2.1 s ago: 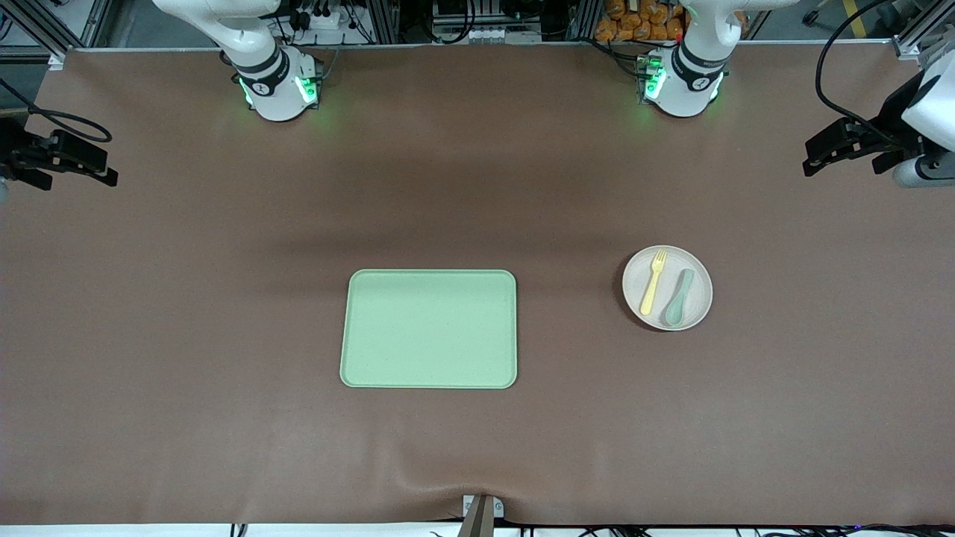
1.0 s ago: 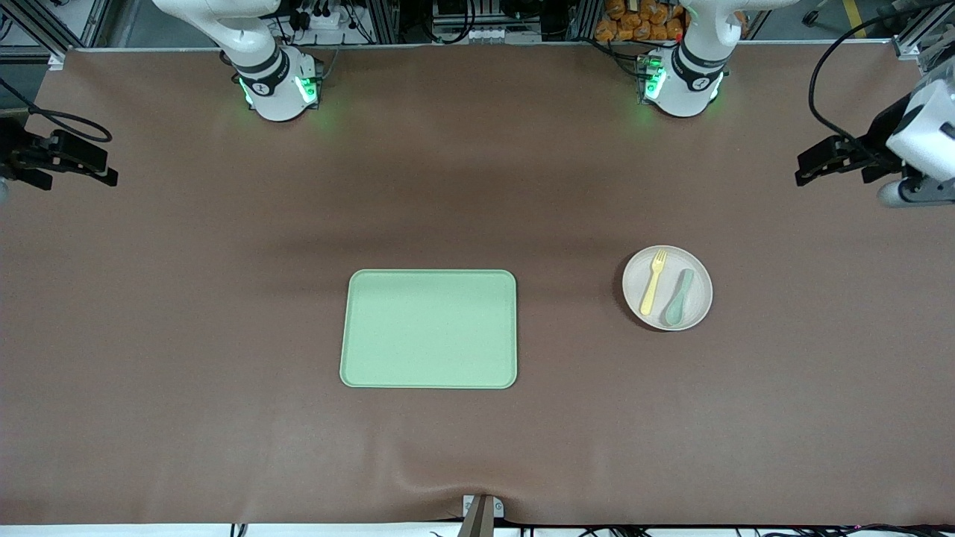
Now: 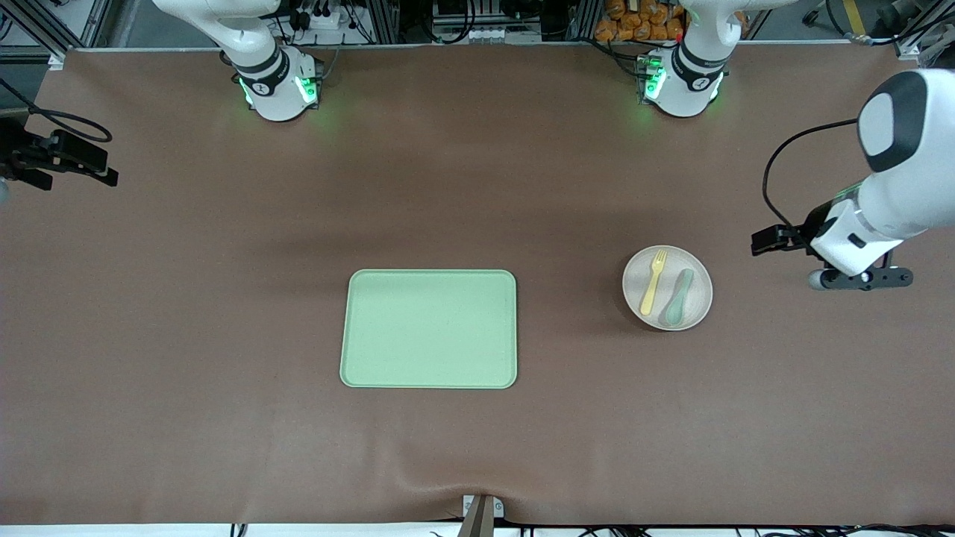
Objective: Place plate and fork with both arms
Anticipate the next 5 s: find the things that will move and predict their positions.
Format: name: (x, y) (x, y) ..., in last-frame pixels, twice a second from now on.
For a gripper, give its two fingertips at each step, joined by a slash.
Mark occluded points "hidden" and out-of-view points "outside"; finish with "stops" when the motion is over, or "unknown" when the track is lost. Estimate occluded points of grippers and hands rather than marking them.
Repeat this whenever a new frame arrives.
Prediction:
robot's left gripper: (755, 251)/(805, 249) (734, 265)/(780, 264) (706, 285)/(750, 286) (685, 299)/(726, 302) (690, 300)/(729, 309) (698, 304)/(728, 314) (694, 302)/(717, 313) (692, 302)/(711, 312) (698, 304)/(711, 311) stops

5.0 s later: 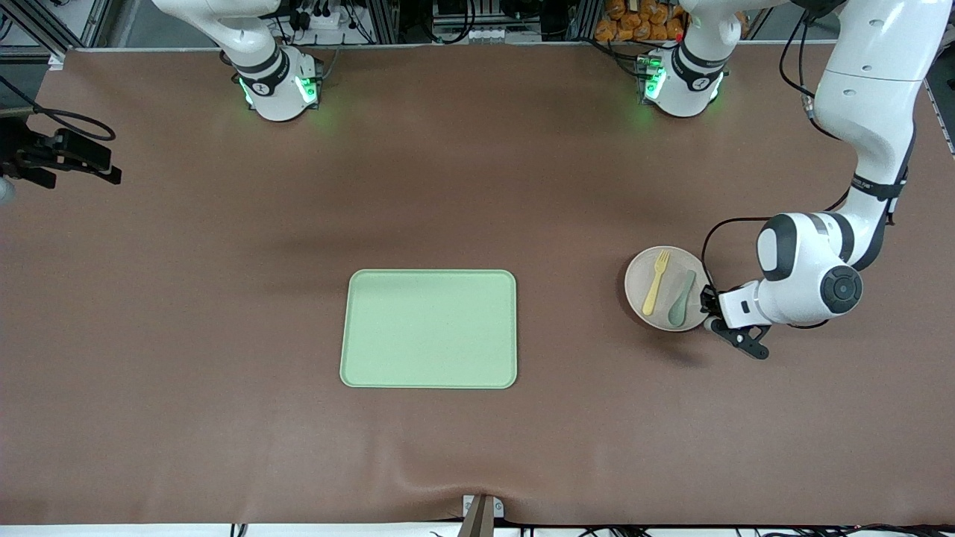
round beige plate: (668, 289) (666, 292) (642, 294) (589, 306) (538, 318) (510, 320) (482, 322) (454, 324) stops
yellow fork: (655, 282) (653, 285) (630, 290) (577, 302) (526, 315) (498, 317) (471, 320) (443, 322) stops
pale green spoon: (682, 298) (680, 301) (657, 303) (606, 313) (555, 322) (528, 323) (500, 324) (472, 325) stops
robot's left gripper: (703, 309)/(707, 312) (703, 313)/(705, 314) (681, 314)/(683, 315) (642, 322)/(644, 323) (581, 325)/(582, 325) (529, 326)/(531, 326) (499, 324)/(501, 324) (493, 322)/(495, 323) (488, 323)/(498, 323) (488, 333)/(526, 336) (547, 342)/(591, 342)
robot's right gripper: (58, 182)/(117, 177) (57, 182)/(117, 178) (57, 182)/(117, 178) (57, 182)/(117, 178) (57, 182)/(117, 178) (58, 184)/(118, 179) (66, 191)/(124, 187) (83, 209)/(139, 206) (102, 225)/(156, 222) (139, 250)/(191, 245) (211, 288)/(262, 279)

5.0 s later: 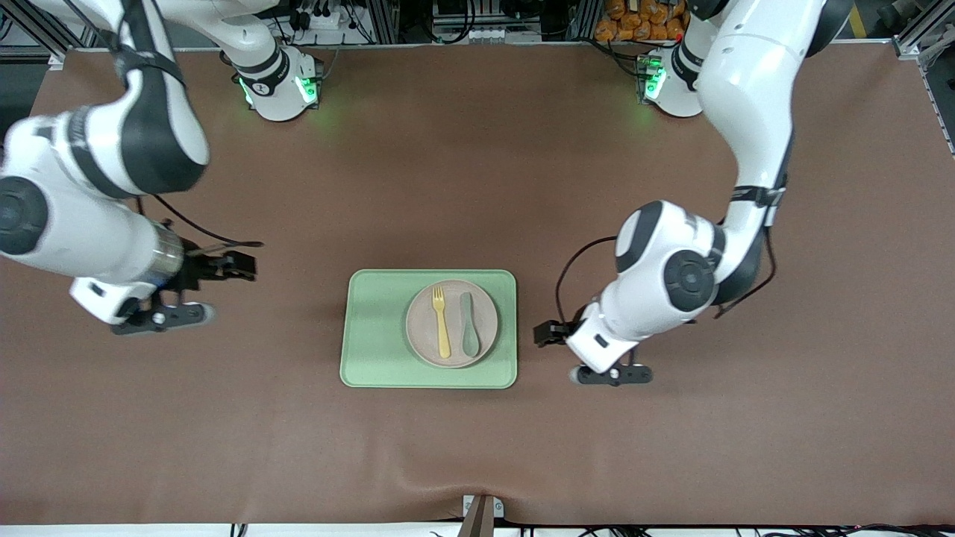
yellow fork: (442, 322) (442, 322) (442, 322) (442, 322) (442, 322) (442, 322) (442, 322) (442, 322) (433, 328) (422, 335) (393, 343)
robot's left gripper: (540, 342)/(584, 342) (618, 328)/(668, 326) (708, 294)/(766, 287) (749, 261)/(809, 253) (780, 235)/(841, 227) (789, 227)/(851, 219) (800, 219)/(860, 210) (797, 208)/(856, 199) stops
robot's right gripper: (200, 284)/(251, 275) (276, 320)/(323, 310) (365, 330)/(401, 321) (406, 324)/(435, 316) (423, 329)/(447, 322) (424, 323)/(446, 316) (428, 317)/(447, 311) (433, 315)/(447, 310) (440, 315)/(444, 314) (427, 323)/(431, 323) (394, 333)/(398, 333)

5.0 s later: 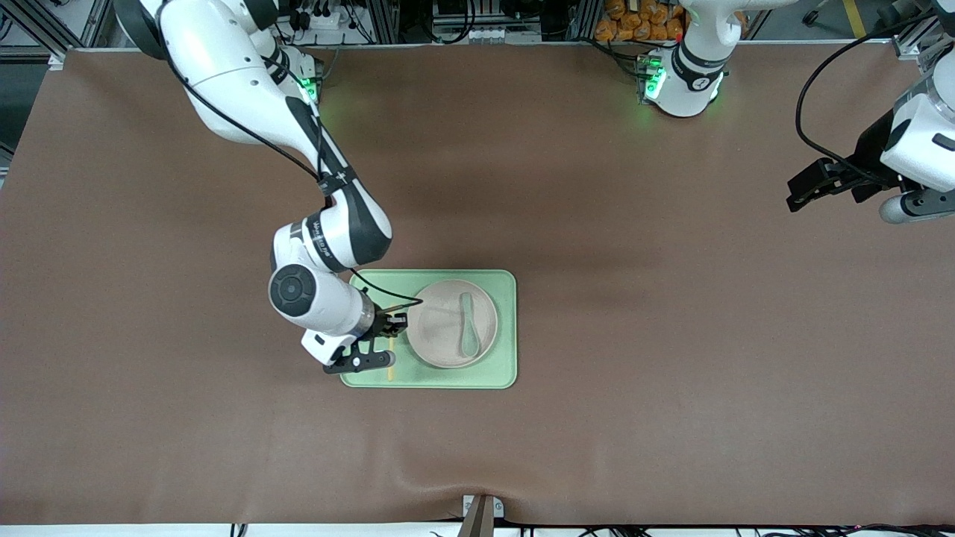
yellow fork: (391, 343) (381, 329) (385, 325) stops
robot's left gripper: (792, 207)/(851, 198) (783, 206)/(842, 198) (783, 206)/(842, 198) (782, 206)/(841, 198) (780, 206)/(839, 199) (779, 207)/(838, 199) (775, 205)/(835, 199) (770, 202)/(828, 196) (771, 196)/(830, 190) (778, 186)/(839, 182) (785, 183)/(846, 181)
robot's right gripper: (393, 333)/(396, 332) (381, 320)/(385, 320) (387, 316)/(390, 316) (385, 315)/(391, 314) (378, 319)/(400, 314) (330, 318)/(356, 310) (244, 287)/(270, 282) (140, 265)/(174, 260) (93, 225)/(140, 218) (105, 192)/(160, 192) (63, 191)/(123, 184)

